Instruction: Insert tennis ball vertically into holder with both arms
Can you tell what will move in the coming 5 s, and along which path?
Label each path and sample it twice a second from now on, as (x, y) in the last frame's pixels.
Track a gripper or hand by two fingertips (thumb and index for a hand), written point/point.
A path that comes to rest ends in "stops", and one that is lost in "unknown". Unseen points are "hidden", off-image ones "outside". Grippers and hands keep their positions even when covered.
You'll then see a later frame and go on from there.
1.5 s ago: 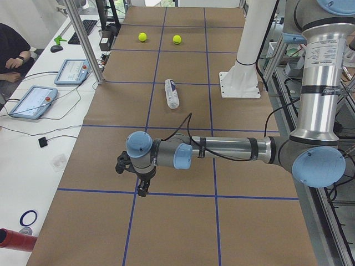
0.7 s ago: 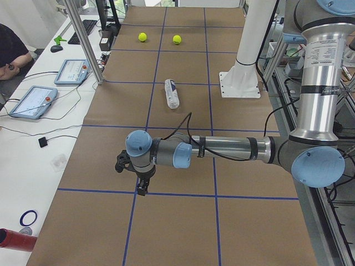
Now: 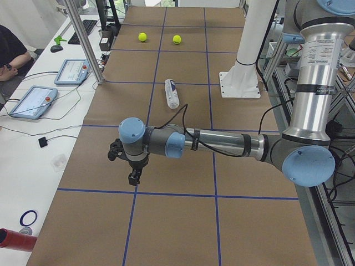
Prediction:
person's hand: (9, 68)/(14, 72) (10, 68)/(15, 72) (10, 69)/(16, 73) (11, 69)/(16, 73) (11, 69)/(17, 73) (11, 69)/(17, 73) (11, 69)/(17, 73) (12, 70)/(17, 73) (17, 72)/(20, 75) (22, 74)/(24, 77) (22, 73)/(24, 77)
robot's left gripper: (138, 183)/(146, 165) (124, 164)/(134, 147) (119, 127)/(131, 113) (136, 94)/(146, 82) (150, 75)/(160, 66) (160, 67)/(172, 60) (161, 70)/(173, 68) (163, 75)/(175, 73) (163, 78)/(175, 77) (164, 81)/(176, 79) (163, 81)/(176, 80)

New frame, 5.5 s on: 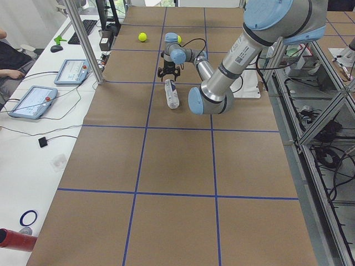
clear tennis ball can: (172, 94) (172, 94) (172, 94) (171, 94) (171, 94) (169, 86) (166, 73) (162, 61) (158, 61) (155, 62) (157, 68)
robot's left gripper: (163, 82)/(175, 81) (164, 84)/(176, 83) (164, 84)/(176, 84) (163, 85)/(175, 84) (164, 85)/(175, 85) (162, 81)/(172, 81) (155, 63)/(166, 63) (151, 47)/(160, 44) (146, 44)/(156, 41) (147, 51)/(156, 45) (150, 60)/(158, 55)

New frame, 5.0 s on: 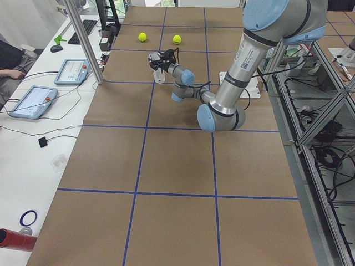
clear tennis ball can: (157, 68) (158, 71) (160, 74) (161, 74) stops
robot's left gripper: (150, 60)/(158, 54) (151, 63)/(160, 58) (153, 65)/(161, 59) (153, 65)/(163, 59) (154, 57)/(164, 50) (154, 50)/(165, 44) (156, 63)/(166, 56) (160, 78)/(169, 69) (161, 87)/(169, 78) (162, 89)/(170, 80) (162, 91)/(170, 82)
robot's right gripper: (175, 3)/outside (175, 3)/outside (175, 3)/outside (175, 3)/outside (175, 3)/outside (174, 2)/outside (174, 1)/outside (169, 2)/outside (167, 11)/(168, 7) (171, 24)/(171, 19) (176, 33)/(175, 28)

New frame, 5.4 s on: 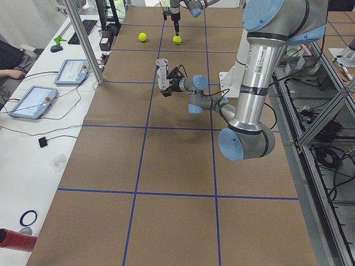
yellow tennis ball: (177, 39) (177, 40) (177, 40) (177, 40) (174, 37) (170, 35) (166, 34) (164, 34) stops
robot's left gripper: (162, 92)/(170, 83) (162, 91)/(170, 82) (162, 91)/(170, 83) (161, 93)/(169, 84) (161, 92)/(169, 84) (165, 94)/(173, 85) (168, 89)/(176, 81) (167, 85)/(175, 78) (165, 84)/(173, 77) stops
robot's right gripper: (177, 36)/(176, 30) (177, 39)/(176, 33) (177, 41)/(176, 35) (177, 42)/(176, 37) (174, 40)/(173, 37) (169, 36)/(168, 33) (165, 35)/(165, 33) (163, 35)/(162, 33) (162, 35)/(161, 33) stops

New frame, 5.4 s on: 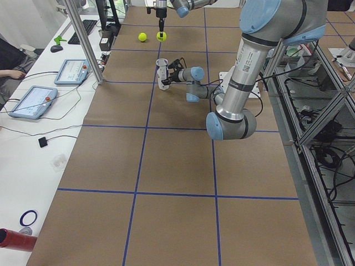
yellow tennis ball: (161, 37) (162, 37) (162, 37) (162, 36) (162, 36) (162, 35) (160, 36) (157, 38) (156, 47) (156, 52) (157, 54)
robot's right gripper: (161, 37)/(161, 36) (161, 37)/(161, 36) (161, 37)/(161, 36) (161, 37)/(161, 36) (161, 37)/(161, 35) (161, 36)/(161, 35) (160, 35)/(160, 35) (156, 38)/(157, 37) (153, 46)/(154, 46) (155, 55)/(156, 53) (156, 55)/(157, 54)

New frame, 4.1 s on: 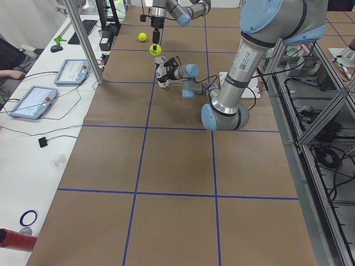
yellow tennis ball: (155, 50) (156, 52) (158, 55) (159, 70) (161, 83) (160, 82) stops
robot's right gripper: (154, 49)/(155, 49) (155, 55)/(157, 53) (156, 55)/(157, 53) (156, 54)/(158, 51) (153, 52)/(155, 50) (141, 41)/(142, 36) (136, 36)/(136, 30) (137, 33)/(135, 27) (139, 35)/(137, 28) (142, 39)/(140, 32) (144, 40)/(141, 33)

